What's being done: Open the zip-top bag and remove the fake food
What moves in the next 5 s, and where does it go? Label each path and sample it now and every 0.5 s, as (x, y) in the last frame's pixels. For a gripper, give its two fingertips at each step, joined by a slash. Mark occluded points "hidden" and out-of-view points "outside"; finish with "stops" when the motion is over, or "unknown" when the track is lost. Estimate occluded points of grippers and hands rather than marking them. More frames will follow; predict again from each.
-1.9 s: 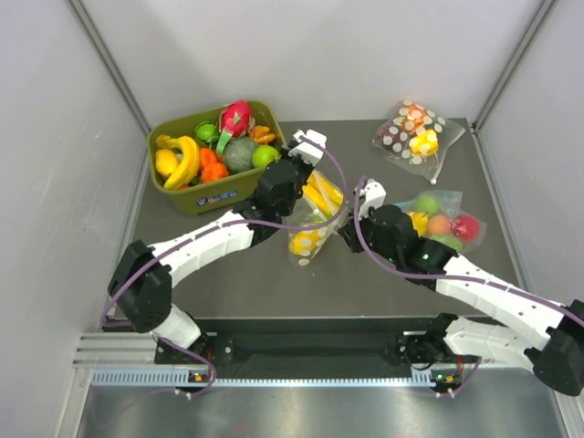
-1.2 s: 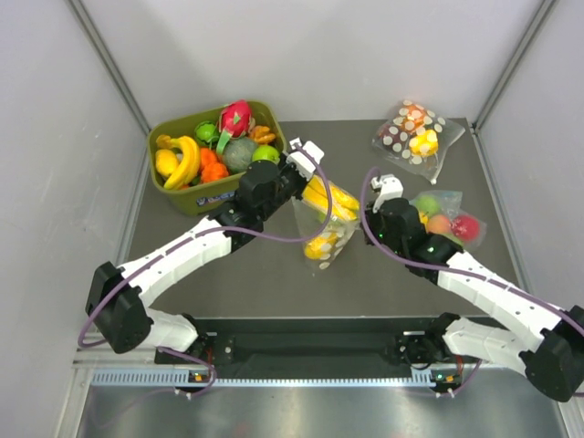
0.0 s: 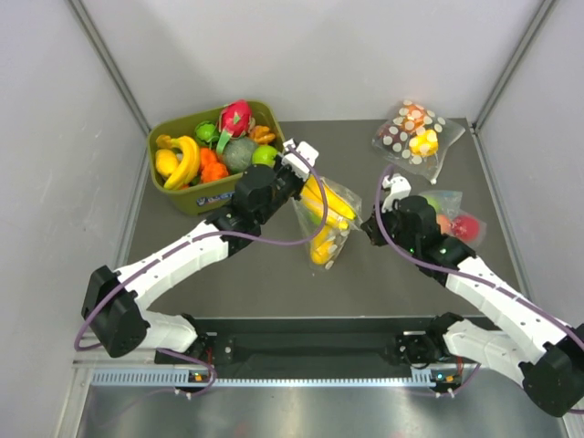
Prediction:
polka-dot zip-top bag: (328, 219) (329, 223) (328, 225) (320, 230) (320, 226) stops
yellow banana bunch: (326, 201) (336, 203) (337, 206) (330, 203) (328, 199) (325, 195) (321, 191) (318, 187) (300, 169) (253, 148) (238, 149)
green apple: (322, 217) (322, 216) (318, 219) (307, 227) (305, 228) (303, 228) (296, 229) stops
yellow mango: (323, 246) (320, 249) (317, 252) (313, 258) (315, 257) (318, 255) stops
robot's left gripper: (306, 161)/(311, 164) (320, 163)/(324, 166) (325, 168)/(328, 172) (311, 163)/(316, 166) (299, 161)/(304, 163) (297, 161)/(302, 163) (289, 157)/(294, 158) (284, 157)/(289, 159) (274, 135)/(279, 136) (205, 127)/(211, 126) (201, 131)/(206, 130)
robot's right gripper: (363, 224)/(363, 224) (358, 232)/(358, 232) (360, 234)/(360, 234) (360, 229)/(377, 225) (356, 227)/(371, 220) (337, 232)/(344, 229) (350, 223)/(350, 223) (354, 222)/(354, 222) (352, 225)/(352, 225) stops

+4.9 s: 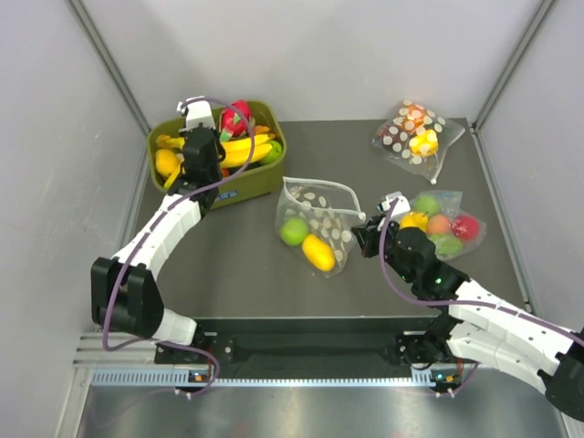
polka-dot zip-top bag: (318, 223) (318, 224) (317, 225) (317, 225) (317, 225) (317, 226) (316, 227) (315, 229) (312, 231) (311, 233) (308, 237)
yellow mango: (318, 252) (318, 253) (316, 254) (316, 254) (316, 254) (316, 254) (314, 255) (312, 255) (311, 256) (309, 258) (306, 261)
robot's left gripper: (201, 133)/(206, 132) (205, 122)/(210, 122) (202, 133)/(207, 132) (197, 144)/(226, 144) (196, 143)/(229, 143) (187, 129)/(223, 126) (256, 176)/(287, 181) (274, 210)/(301, 212) (287, 217)/(287, 217) (284, 222)/(284, 222) (283, 225)/(283, 225)
robot's right gripper: (353, 226)/(353, 226) (353, 228)/(353, 228) (352, 230)/(352, 230) (352, 230)/(352, 230) (352, 230)/(352, 230) (351, 230)/(351, 230) (349, 232)/(349, 232) (346, 234)/(346, 234) (344, 238)/(358, 232) (336, 211)/(357, 198) (331, 209)/(344, 201)

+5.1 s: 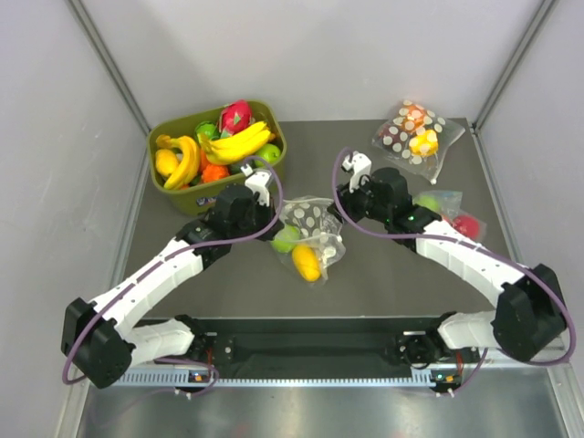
polka-dot zip-top bag: (308, 237) (316, 232) (330, 224) (331, 232) (335, 233) (338, 235) (337, 232) (337, 235) (339, 238) (336, 237) (332, 236)
green apple: (286, 238) (296, 233) (317, 217) (320, 220) (329, 218) (337, 216) (339, 214) (340, 216) (338, 216) (335, 215) (334, 213)
yellow mango: (306, 262) (315, 257) (339, 243) (337, 243) (341, 246) (347, 249) (347, 248) (349, 248) (351, 246) (349, 247) (345, 247)
robot's left gripper: (283, 225)/(283, 225) (287, 221)/(287, 221) (275, 217)/(296, 227) (303, 193)/(319, 209) (323, 220)/(332, 228) (319, 214)/(336, 229) (321, 208)/(338, 224) (322, 216)/(339, 233) (320, 220)/(337, 237) (311, 212)/(328, 230) (300, 217)/(317, 235)
robot's right gripper: (329, 207)/(337, 202) (347, 192)/(347, 192) (348, 203)/(348, 203) (342, 213)/(342, 213) (344, 209)/(344, 209) (341, 212)/(342, 211) (356, 200)/(376, 199) (347, 209)/(363, 210) (346, 218)/(346, 218) (343, 221)/(345, 221) (341, 203)/(356, 202)

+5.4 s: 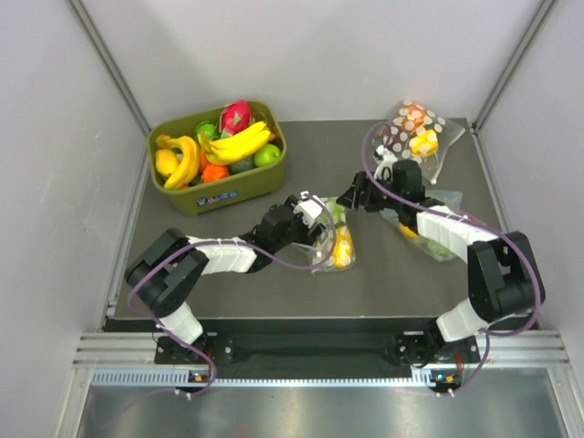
polka-dot zip-top bag: (328, 235) (329, 235) (329, 235) (321, 237) (332, 230) (333, 230) (336, 230) (343, 233) stops
green apple: (333, 211) (331, 209) (329, 208) (329, 211) (339, 206) (339, 206) (340, 207) (335, 214) (335, 218) (335, 220) (320, 225)
yellow mango: (341, 247) (341, 246) (340, 246) (333, 249) (351, 241) (353, 240) (357, 239) (359, 242) (360, 243) stops
robot's left gripper: (302, 213)/(319, 231) (307, 213)/(324, 232) (311, 210)/(328, 229) (317, 212)/(322, 218) (317, 221)/(317, 221) (320, 226)/(320, 226) (316, 218)/(328, 232) (318, 216)/(332, 231) (324, 213)/(337, 228) (324, 217)/(333, 228) (310, 222)/(319, 234)
robot's right gripper: (337, 201)/(353, 200) (330, 216)/(342, 214) (335, 219)/(335, 219) (329, 225)/(329, 225) (349, 212)/(349, 212) (342, 201)/(358, 202) (338, 196)/(352, 198) (345, 208)/(345, 208) (343, 214)/(343, 214) (343, 216)/(343, 216) (348, 215)/(348, 215)

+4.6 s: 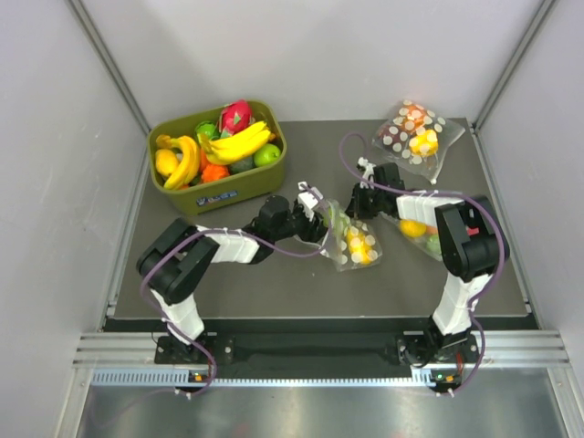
polka-dot zip-top bag: (345, 236) (344, 236) (339, 237) (337, 240) (337, 242) (337, 243) (337, 245) stops
green apple: (335, 220) (318, 225) (293, 212) (220, 136) (179, 97) (186, 96) (192, 102) (196, 113) (193, 115) (190, 117) (183, 126)
robot's left gripper: (323, 218)/(332, 228) (308, 223)/(317, 235) (280, 210)/(294, 220) (217, 136)/(238, 140) (171, 121)/(189, 119) (174, 103)/(191, 102) (170, 99)/(188, 98) (162, 100)/(193, 99) (180, 101)/(213, 103) (238, 141)/(272, 158) (265, 206)/(290, 222)

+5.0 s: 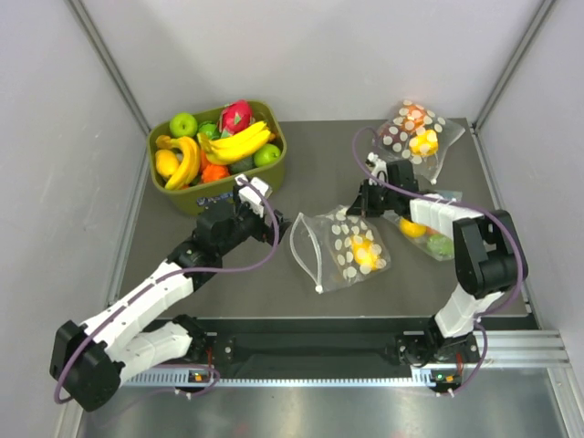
polka-dot zip-top bag: (339, 249) (342, 251) (342, 251) (345, 252) (346, 253) (343, 257) (344, 260) (342, 261) (352, 258) (357, 257) (357, 257)
yellow mango: (366, 254) (367, 252) (369, 250) (365, 254) (356, 269) (356, 274) (359, 276) (354, 278) (330, 272) (272, 234) (214, 193)
robot's left gripper: (266, 203)/(291, 220) (277, 232)/(297, 246) (283, 249)/(301, 263) (309, 252)/(325, 268) (320, 250)/(335, 267) (333, 257)/(345, 275) (340, 271)/(344, 278) (337, 272)/(341, 280) (314, 267)/(319, 275) (259, 239)/(269, 242) (194, 199)/(206, 197)
robot's right gripper: (347, 213)/(347, 213) (344, 209)/(358, 208) (358, 228)/(378, 226) (363, 246)/(374, 245) (362, 256)/(362, 256) (358, 261)/(358, 261) (358, 262)/(358, 262) (359, 262)/(359, 262) (372, 255)/(372, 255) (380, 251)/(380, 251) (378, 250)/(378, 250)

